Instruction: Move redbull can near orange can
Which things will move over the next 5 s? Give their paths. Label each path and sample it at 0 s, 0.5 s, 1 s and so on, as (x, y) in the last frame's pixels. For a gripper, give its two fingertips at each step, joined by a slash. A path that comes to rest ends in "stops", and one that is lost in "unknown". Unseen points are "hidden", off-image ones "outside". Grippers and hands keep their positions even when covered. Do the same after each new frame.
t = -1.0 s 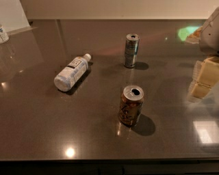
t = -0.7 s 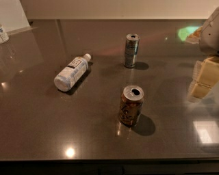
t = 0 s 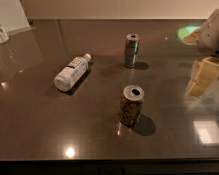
slim silver and blue Red Bull can: (131, 51) (131, 51) (131, 51) (131, 51) (131, 51) (131, 51) (131, 51) (131, 51) (130, 51) (130, 53) (135, 58)
robot gripper: (189, 98)/(183, 41) (174, 90)/(175, 41) (160, 79)/(169, 35) (149, 70)/(163, 32) (140, 66)/(157, 33) (131, 63)/(150, 34) (126, 62)/(146, 34) (123, 58)/(140, 34) (122, 53)/(131, 39) (124, 52)/(128, 42) (130, 57)/(133, 46)

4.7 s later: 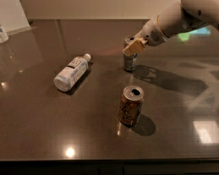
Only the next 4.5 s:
slim silver and blue Red Bull can: (130, 54) (138, 60) (145, 68) (153, 77) (156, 86) (152, 92) (139, 96) stops
orange soda can: (131, 106) (131, 106) (131, 106) (131, 106) (131, 106) (129, 106) (122, 107) (102, 106) stops
robot gripper: (125, 52)/(128, 43) (132, 59)/(135, 48) (140, 68)/(141, 55) (149, 78)/(148, 63) (153, 87)/(150, 72) (150, 95)/(145, 79) (136, 102)/(131, 85) (136, 104)/(130, 89) (144, 112)/(131, 80) (153, 121)/(132, 72)

